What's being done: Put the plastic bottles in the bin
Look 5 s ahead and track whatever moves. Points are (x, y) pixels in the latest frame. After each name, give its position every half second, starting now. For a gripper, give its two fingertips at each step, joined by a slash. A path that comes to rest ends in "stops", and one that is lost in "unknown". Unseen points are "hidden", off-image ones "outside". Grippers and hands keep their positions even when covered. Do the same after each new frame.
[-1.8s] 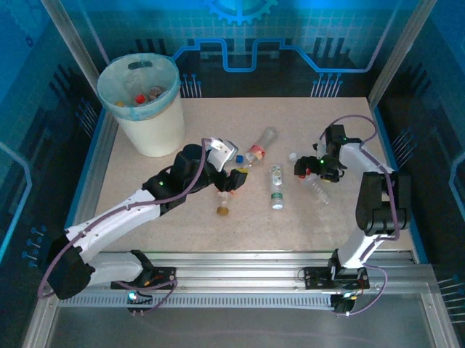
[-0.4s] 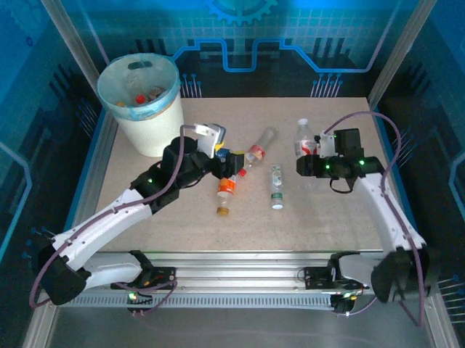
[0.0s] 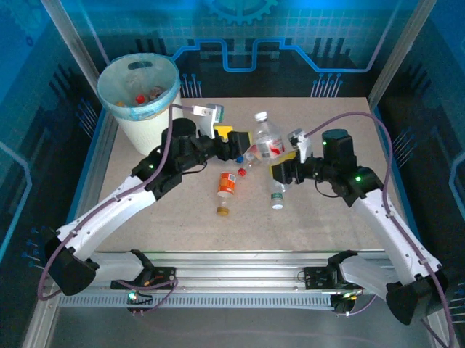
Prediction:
clear bottle with white cap and red-white label: (270, 149) (248, 154) (238, 147) (194, 116) (150, 85) (137, 73) (145, 74) (150, 75) (151, 76) (152, 77) (155, 77)
robot's left gripper: (233, 129)/(250, 134) (237, 121)/(244, 122) (226, 116)/(233, 117) (176, 76)/(184, 76) (110, 31)/(120, 28) (112, 43)/(120, 40) (128, 48)/(135, 46) (142, 60)/(149, 59) (144, 61)/(152, 60) (136, 66)/(150, 63) (134, 56)/(143, 53)
robot's right gripper: (270, 167)/(280, 160) (251, 173)/(257, 161) (239, 170)/(252, 149) (229, 138)/(247, 118) (208, 111)/(226, 91) (203, 116)/(218, 95) (199, 122)/(213, 102) (199, 122)/(212, 103) (195, 121)/(208, 103) (191, 122)/(203, 105) (188, 123)/(200, 107)

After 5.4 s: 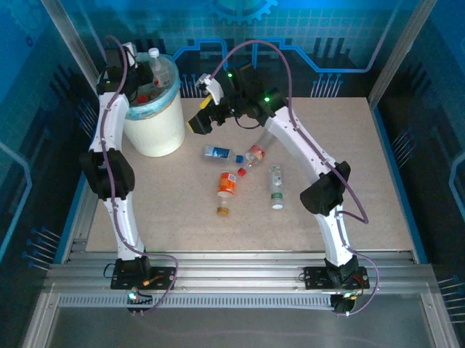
robot's left gripper: (140, 73)/(147, 70) (132, 53)/(141, 48) (137, 55)/(145, 49) (143, 72)/(151, 67) (145, 76)/(153, 72) (145, 83)/(153, 80) (145, 96)/(154, 93) (116, 74)/(129, 69) (187, 113)/(202, 116) (229, 153)/(244, 161) (225, 150)/(241, 158)
robot's right gripper: (188, 125)/(200, 109) (186, 127)/(198, 111) (186, 128)/(198, 113) (184, 131)/(197, 115) (183, 132)/(195, 117) (183, 133)/(195, 117) (182, 136)/(194, 121) (192, 131)/(211, 119) (253, 158)/(277, 156) (267, 187)/(287, 185) (267, 186)/(284, 184)

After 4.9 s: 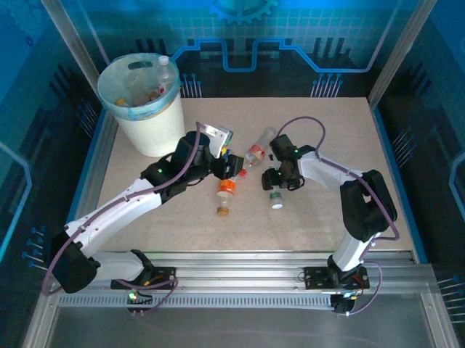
clear bottle with white cap and red-white label: (165, 78) (165, 78) (165, 78) (165, 78) (165, 78) (163, 76) (160, 74) (151, 73) (143, 72) (141, 72) (139, 74)
clear bottle with green label: (275, 186) (268, 176) (261, 166) (248, 165) (238, 164) (196, 135) (146, 100) (130, 76) (124, 65) (126, 86) (129, 89)
white bin with blue liner: (143, 104) (143, 104) (143, 104) (143, 104) (143, 104) (142, 102) (141, 100) (140, 97) stops
robot's left gripper: (226, 151)/(242, 158) (224, 148)/(242, 156) (217, 141)/(235, 139) (231, 147)/(244, 146) (233, 152)/(242, 152) (184, 110)/(196, 108) (121, 83)/(131, 74) (121, 83)/(127, 72) (98, 55)/(103, 43) (110, 76)/(117, 57) (117, 84)/(128, 68)
robot's right gripper: (268, 186)/(284, 184) (268, 186)/(282, 184) (257, 170)/(269, 163) (242, 175)/(253, 165) (233, 173)/(245, 160) (216, 159)/(235, 140) (198, 162)/(214, 143) (177, 146)/(196, 134) (173, 144)/(191, 133) (169, 150)/(188, 137) (175, 152)/(194, 139)

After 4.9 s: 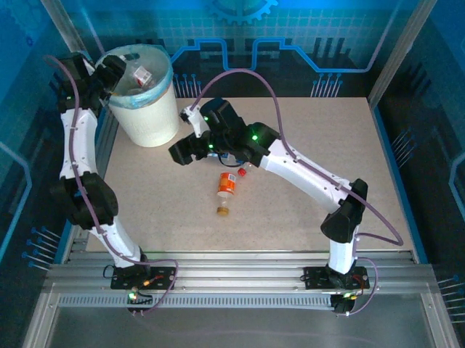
bottle with orange label: (226, 191) (226, 191) (226, 191) (226, 191) (226, 191) (226, 190) (225, 188) (223, 182) (216, 175) (214, 172) (198, 146)
robot's left gripper: (112, 81)/(122, 65) (136, 85)/(148, 72) (145, 86)/(158, 73) (142, 86)/(160, 78) (160, 150)/(181, 152) (161, 160)/(183, 161) (160, 160)/(183, 161) (172, 152)/(192, 152) (199, 160)/(212, 158) (206, 159)/(214, 158) (190, 134)/(200, 133)
robot's right gripper: (173, 152)/(192, 139) (190, 152)/(211, 139) (209, 150)/(230, 139) (220, 173)/(242, 165) (212, 191)/(235, 183) (215, 197)/(238, 191) (221, 196)/(234, 193) (222, 193)/(235, 188) (212, 185)/(221, 177) (211, 185)/(221, 175) (209, 180)/(227, 164)

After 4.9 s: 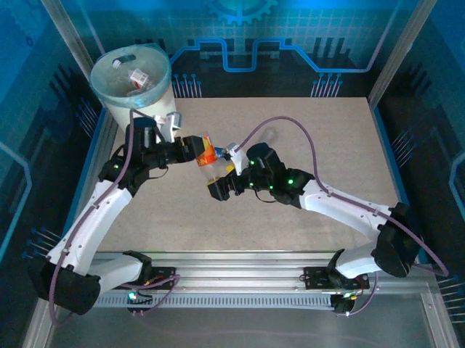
bottle with orange label: (208, 159) (158, 96) (128, 64) (124, 87) stops
clear bottle with red cap and red label: (259, 149) (258, 150) (258, 150) (258, 150) (258, 150) (258, 150) (258, 150) (258, 150) (260, 149) (266, 149) (270, 144)
robot's left gripper: (196, 144)/(205, 143) (140, 84)/(152, 80) (106, 54)/(116, 46) (101, 76)/(116, 60) (110, 74)/(121, 65) (113, 74)/(129, 62) (118, 72)/(141, 64) (192, 137)/(212, 147) (200, 156)/(219, 167) (199, 152)/(218, 162) (194, 138)/(216, 143)
robot's right gripper: (209, 185)/(227, 170) (198, 150)/(220, 135) (194, 149)/(217, 135) (194, 149)/(216, 135) (194, 151)/(217, 138) (196, 153)/(219, 140) (230, 134)/(257, 132) (243, 147)/(267, 150) (246, 154)/(268, 159) (257, 157)/(271, 163) (262, 157)/(275, 161)

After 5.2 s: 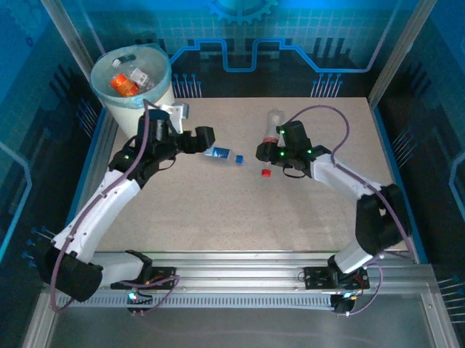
clear bottle with red cap and red label: (271, 141) (244, 141) (218, 133) (194, 115) (170, 96) (137, 59) (131, 60) (145, 68) (149, 68) hidden hidden
robot's left gripper: (191, 132)/(212, 132) (207, 124)/(219, 120) (215, 126)/(225, 126) (214, 127)/(220, 128) (167, 93)/(176, 91) (118, 45)/(125, 38) (106, 46)/(114, 35) (103, 53)/(116, 35) (108, 50)/(119, 36) (145, 54)/(158, 44) (168, 79)/(187, 80)
robot's right gripper: (259, 153)/(272, 156) (233, 155)/(243, 150) (222, 167)/(229, 158) (218, 172)/(225, 161) (218, 150)/(238, 134) (196, 121)/(219, 105) (188, 122)/(209, 107) (186, 121)/(207, 107) (184, 124)/(204, 111) (194, 128)/(213, 120) (215, 151)/(231, 137)

